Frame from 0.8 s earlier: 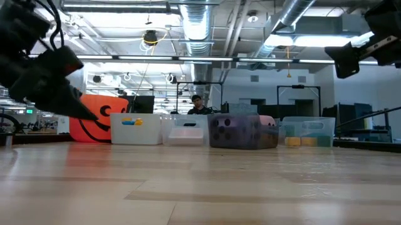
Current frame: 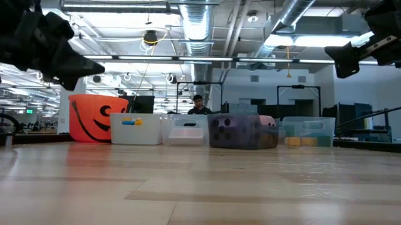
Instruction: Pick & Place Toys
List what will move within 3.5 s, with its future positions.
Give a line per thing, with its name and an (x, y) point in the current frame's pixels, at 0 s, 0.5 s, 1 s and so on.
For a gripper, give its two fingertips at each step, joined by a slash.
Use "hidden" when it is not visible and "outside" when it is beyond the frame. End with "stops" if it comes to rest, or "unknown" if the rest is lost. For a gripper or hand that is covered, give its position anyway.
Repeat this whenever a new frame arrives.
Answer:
robot's left gripper: (105, 72)/(105, 72) (104, 51)/(104, 51) (105, 57)/(105, 57) (105, 63)/(105, 63) stops

